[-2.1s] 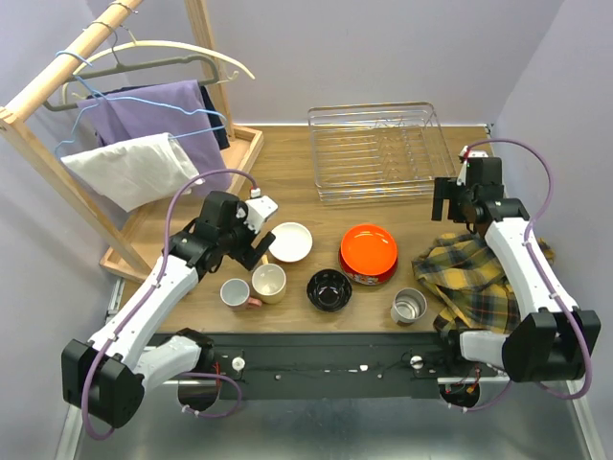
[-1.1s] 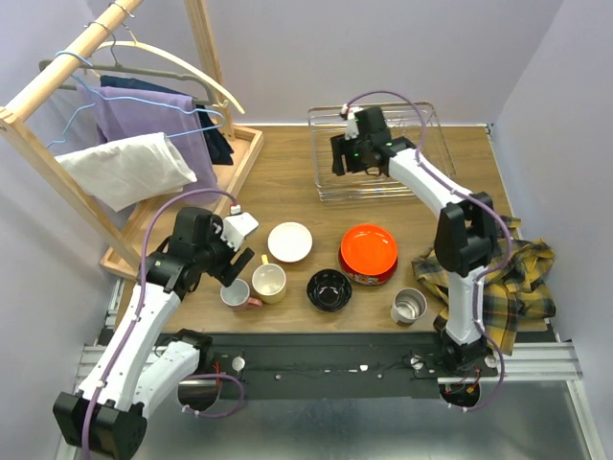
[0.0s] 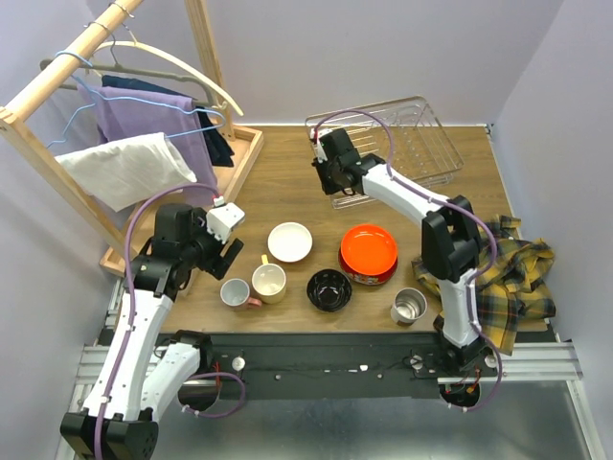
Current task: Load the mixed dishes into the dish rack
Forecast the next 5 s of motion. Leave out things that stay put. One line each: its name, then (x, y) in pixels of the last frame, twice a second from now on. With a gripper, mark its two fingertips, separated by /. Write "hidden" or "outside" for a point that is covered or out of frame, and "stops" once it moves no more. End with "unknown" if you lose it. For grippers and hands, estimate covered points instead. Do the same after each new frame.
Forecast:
wire dish rack: (383, 152) (381, 161) (363, 168) (341, 170) (338, 167) (335, 162) (342, 163) (366, 170) (374, 180) stops
orange plate: (369, 249) (370, 251) (376, 258) (382, 265) stops
dark red patterned plate: (368, 260) (369, 261) (375, 268) (378, 271) stops
robot's left gripper: (210, 238)/(233, 258) (216, 236)/(237, 257) (222, 242)/(242, 263) (226, 239)/(246, 261) (229, 238)/(250, 258) (232, 237)/(253, 257) (238, 238)/(257, 258) (243, 240)/(261, 260) (243, 228)/(261, 253) (250, 220)/(266, 249) (251, 209)/(273, 234)
robot's right gripper: (323, 189)/(324, 188) (334, 213)/(335, 212) (353, 231)/(354, 231) (360, 234)/(360, 234) (360, 226)/(363, 215) (344, 222)/(346, 213) (361, 218)/(361, 218) (389, 229)/(389, 229) (403, 237)/(403, 237) (400, 230)/(406, 209) (417, 259)/(423, 239)

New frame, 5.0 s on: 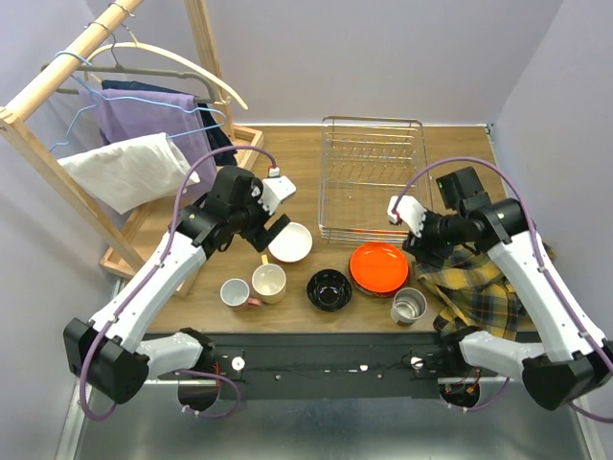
white metal cup with brown band: (408, 307) (408, 307) (408, 307) (408, 307) (408, 304) (409, 299) hidden (370, 183) (356, 165) (349, 168) (349, 174)
robot's left gripper: (251, 209)/(273, 234) (241, 200)/(265, 223) (217, 198)/(240, 222) (213, 200)/(237, 224) (213, 198)/(237, 223) (268, 195)/(288, 226) (325, 201)/(343, 223) (323, 152)/(343, 156) (337, 167)/(346, 157) (340, 168)/(345, 157) (338, 174)/(344, 164)
robot's right gripper: (417, 259)/(423, 239) (407, 287)/(407, 272) (414, 319)/(407, 304) (415, 321)/(408, 307) (417, 322)/(415, 317) (416, 292)/(416, 292) (408, 248)/(408, 248) (381, 182)/(381, 182) (361, 165)/(361, 165) (357, 166)/(357, 166) (359, 170)/(359, 170)

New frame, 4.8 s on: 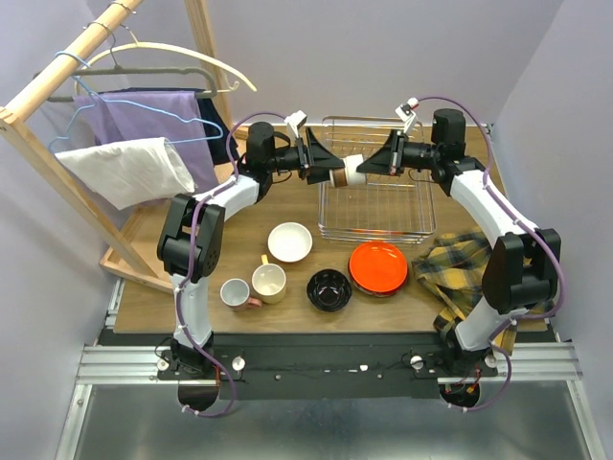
wire dish rack: (374, 180) (374, 180) (374, 180) (374, 180) (374, 181) (378, 184) (384, 191) stops
orange plate: (379, 266) (379, 266) (379, 266) (379, 266) (379, 266) (379, 271) (381, 280) (381, 286) stops
dark red patterned plate: (378, 271) (378, 271) (378, 271) (378, 271) (378, 271) (379, 275) (381, 284) (381, 289) stops
white metal cup with brown band: (348, 172) (351, 177) (353, 169) (352, 157) (342, 143) (339, 135) (343, 140) (349, 147) (353, 151) hidden (354, 152)
robot's left gripper: (338, 173)/(343, 162) (337, 177)/(344, 168) (339, 161)/(350, 160) (331, 146)/(346, 155) (325, 126)/(341, 138) (322, 125)/(338, 138) (328, 134)/(343, 148) (332, 138)/(345, 154) (338, 138)/(348, 157) (343, 132)/(352, 155) (348, 122)/(360, 148)
robot's right gripper: (359, 168)/(359, 168) (363, 178)/(369, 178) (386, 191)/(397, 183) (398, 233)/(402, 219) (407, 234)/(407, 230) (417, 241)/(417, 241) (427, 255)/(427, 255) (429, 255)/(429, 252) (426, 256)/(426, 253) (422, 255)/(422, 249) (418, 247)/(419, 238)

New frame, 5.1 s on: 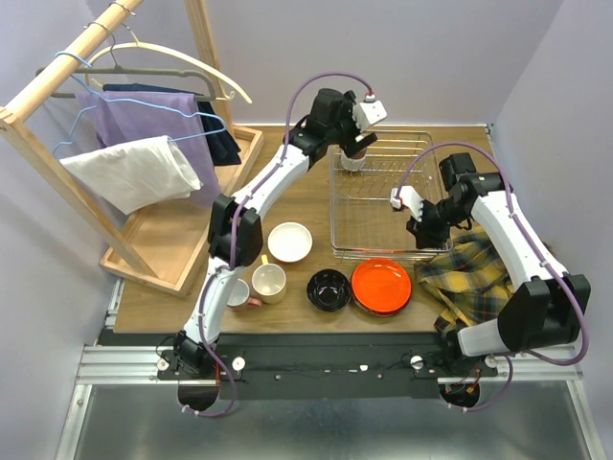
yellow mug: (269, 283) (269, 283) (269, 283) (269, 283) (269, 283) (268, 286) (274, 267) (291, 232) (294, 192) (316, 187) (322, 186)
robot's left gripper: (348, 114)/(362, 140) (314, 150)/(327, 176) (253, 230)/(257, 247) (241, 254)/(249, 270) (255, 262)/(264, 273) (260, 272)/(260, 273) (264, 254)/(264, 254) (289, 215)/(289, 215) (297, 190)/(297, 190) (318, 192)/(318, 192) (325, 191)/(325, 191)
robot's right gripper: (417, 247)/(418, 237) (408, 225)/(417, 212) (404, 206)/(417, 197) (402, 194)/(418, 187) (397, 199)/(419, 192) (394, 194)/(415, 188) (388, 183)/(408, 178) (377, 154)/(394, 159) (362, 168)/(366, 181) (350, 167)/(354, 180) (338, 184)/(341, 191)

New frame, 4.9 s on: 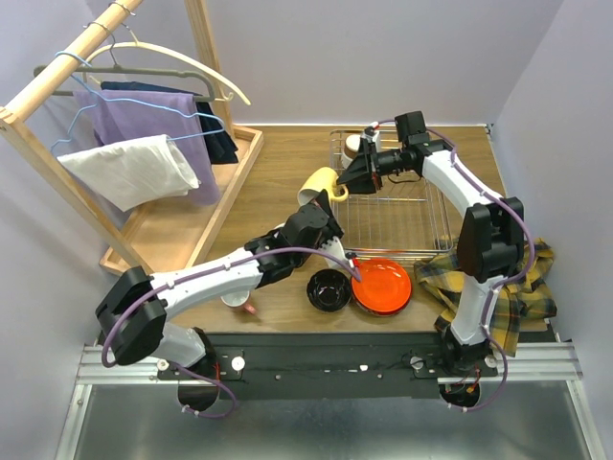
yellow mug: (322, 188) (321, 180) (327, 165) (348, 148) (366, 138) (375, 129) (379, 138) (381, 139) stops
robot's left gripper: (324, 192)/(324, 192) (327, 193)/(327, 193) (311, 188)/(308, 210) (300, 199)/(303, 232) (282, 192)/(291, 224) (284, 193)/(293, 225) (285, 196)/(294, 228) (286, 199)/(295, 231) (284, 201)/(293, 233) (276, 210)/(285, 242) (257, 203)/(269, 234)
robot's right gripper: (337, 183)/(341, 192) (341, 190)/(342, 191) (338, 159)/(339, 159) (367, 153)/(368, 152) (373, 141)/(374, 141) (388, 129)/(390, 128) (389, 138)/(391, 137) (392, 141)/(394, 140) (392, 142)/(393, 140) (389, 150)/(394, 143) (399, 142)/(410, 131)

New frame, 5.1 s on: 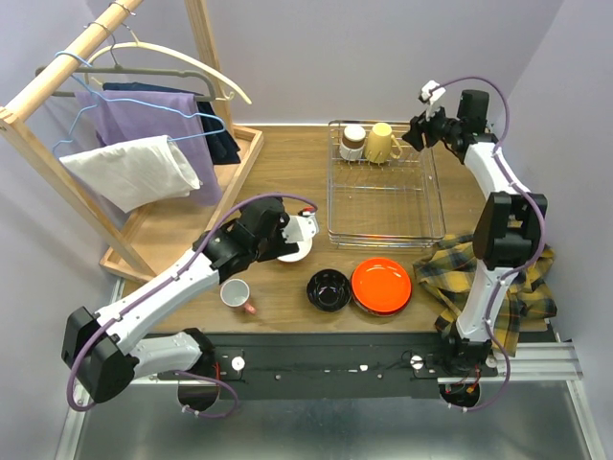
pink mug with pale interior: (237, 296) (237, 296) (237, 296) (237, 296) (238, 296) (264, 223) (337, 149) (355, 126) (359, 129) (363, 124) (368, 126)
robot's left gripper: (258, 207)/(269, 238) (231, 253)/(235, 283) (223, 259)/(232, 287) (227, 278)/(231, 289) (234, 280)/(234, 280) (258, 206)/(258, 206) (332, 143)/(332, 143) (345, 124)/(345, 124) (349, 128)/(349, 128) (353, 121)/(353, 121) (358, 122)/(358, 122)
robot's right gripper: (402, 138)/(414, 126) (410, 141)/(424, 132) (416, 142)/(432, 135) (417, 148)/(434, 140) (417, 149)/(433, 142) (399, 150)/(411, 150) (388, 143)/(388, 156) (388, 151)/(386, 165) (390, 140)/(387, 153) (390, 137)/(388, 149) (389, 135)/(388, 143)

